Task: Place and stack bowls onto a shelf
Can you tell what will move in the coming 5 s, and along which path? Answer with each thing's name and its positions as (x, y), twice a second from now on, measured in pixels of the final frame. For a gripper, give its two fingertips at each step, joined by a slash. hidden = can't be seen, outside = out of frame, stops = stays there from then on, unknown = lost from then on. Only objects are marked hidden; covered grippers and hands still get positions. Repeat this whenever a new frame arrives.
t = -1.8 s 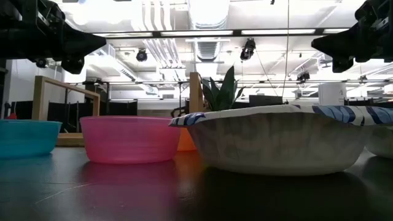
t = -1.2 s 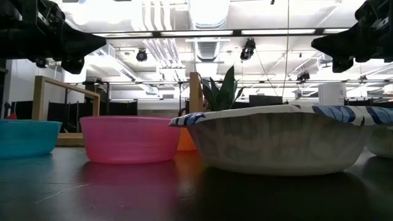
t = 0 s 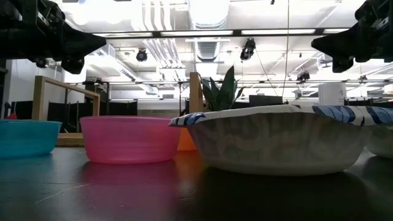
teal plastic bowl: (12, 139) (12, 139) (12, 139) (12, 139) (12, 139) (12, 139) (12, 139) (12, 139) (12, 139) (19, 138) (24, 139)
left gripper: (106, 41)/(106, 42) (106, 41)/(106, 42) (105, 38)/(106, 40) (102, 23)/(106, 25) (98, 0)/(107, 0) (84, 37)/(86, 34) (45, 66)/(52, 63) (27, 107)/(37, 102) (27, 133)/(38, 125) (53, 104)/(58, 98) (77, 61)/(78, 56)
right gripper: (311, 43)/(312, 45) (311, 43)/(312, 45) (313, 35)/(312, 40) (319, 20)/(316, 23) (325, 0)/(323, 0) stops

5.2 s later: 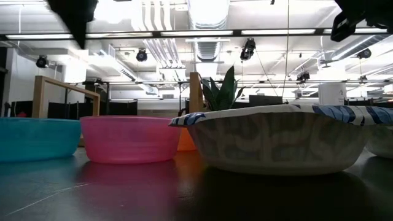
teal plastic bowl: (25, 139) (25, 139) (25, 139) (26, 136) (93, 76) hidden hidden hidden hidden hidden hidden
left gripper: (83, 48)/(84, 44) (52, 92)/(66, 82) (37, 142)/(54, 132) (33, 144)/(38, 141) (96, 74)/(97, 71) (104, 99)/(107, 97) (113, 125)/(116, 123) (118, 122)/(121, 118) (127, 100)/(129, 93) (182, 16)/(190, 2) (206, 48)/(218, 33)

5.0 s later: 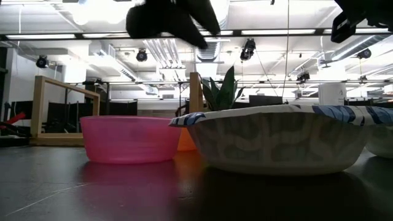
blue-patterned paper bowl: (283, 140) (283, 140) (283, 140) (283, 140) (276, 140) (267, 82) (208, 10) (156, 31) (150, 74) (151, 107) (156, 119)
left gripper: (206, 48)/(218, 33) (212, 97)/(224, 87) (207, 133)/(224, 126) (204, 141)/(222, 136) (207, 139)/(215, 136) (226, 117)/(231, 114) outside (127, 26)/(130, 24) (133, 65)/(136, 63) (136, 97)/(139, 95) (143, 111)/(146, 109)

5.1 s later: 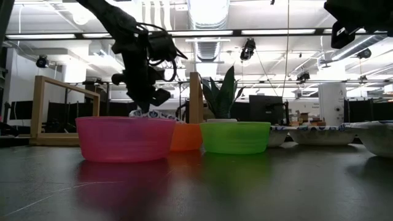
pink plastic bowl: (125, 139) (125, 139) (125, 139) (125, 139) (125, 139) (125, 139) (125, 139) (108, 131) (110, 59) (103, 68) (108, 86)
blue-patterned paper bowl: (157, 122) hidden hidden hidden hidden hidden hidden hidden (156, 132) stops
left gripper: (144, 114)/(147, 112) (149, 106)/(153, 105) (148, 84)/(154, 79) (152, 50)/(159, 37) (152, 55)/(159, 44) (123, 99)/(131, 93) (105, 146)/(114, 133) (105, 142)/(110, 137) (103, 61)/(107, 58) (102, 71)/(104, 68) (111, 90)/(113, 87)

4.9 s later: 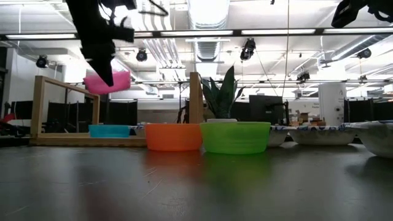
pink plastic bowl: (107, 82) (109, 101) (109, 114) (109, 122) (108, 129) stops
blue-patterned paper bowl: (261, 136) (261, 136) (261, 136) (261, 136) (261, 136) (261, 136) (261, 136) (261, 136) (261, 136) (261, 136) (263, 121)
left gripper: (111, 87)/(112, 84) (114, 103)/(115, 101) (114, 117)/(115, 114) (113, 126)/(115, 124) (111, 125)/(115, 121) (134, 82)/(139, 77) (150, 67)/(155, 60) (165, 52)/(170, 43) (174, 43)/(179, 33) (174, 43)/(179, 33) (180, 35)/(185, 27)
right gripper: outside outside outside outside outside outside outside outside (302, 77)/(298, 57) (294, 118)/(282, 113) (290, 113)/(282, 107)

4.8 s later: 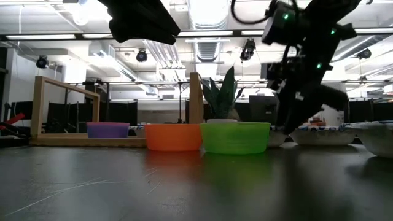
blue-patterned paper bowl: (261, 136) (266, 98) (271, 60) (273, 41) (267, 42) (266, 32) (203, 3) (183, 40) (162, 77) (151, 101) (155, 108)
left gripper: (174, 43)/(179, 33) (189, 23)/(194, 18) (204, 4)/(209, 3) (232, 3)/(236, 0) (230, 1)/(233, 0) outside outside outside outside (158, 82)/(161, 80) (161, 91)/(166, 90)
right gripper: (286, 134)/(277, 128) (296, 82)/(289, 76) (306, 29)/(301, 24) outside outside outside outside outside outside outside outside

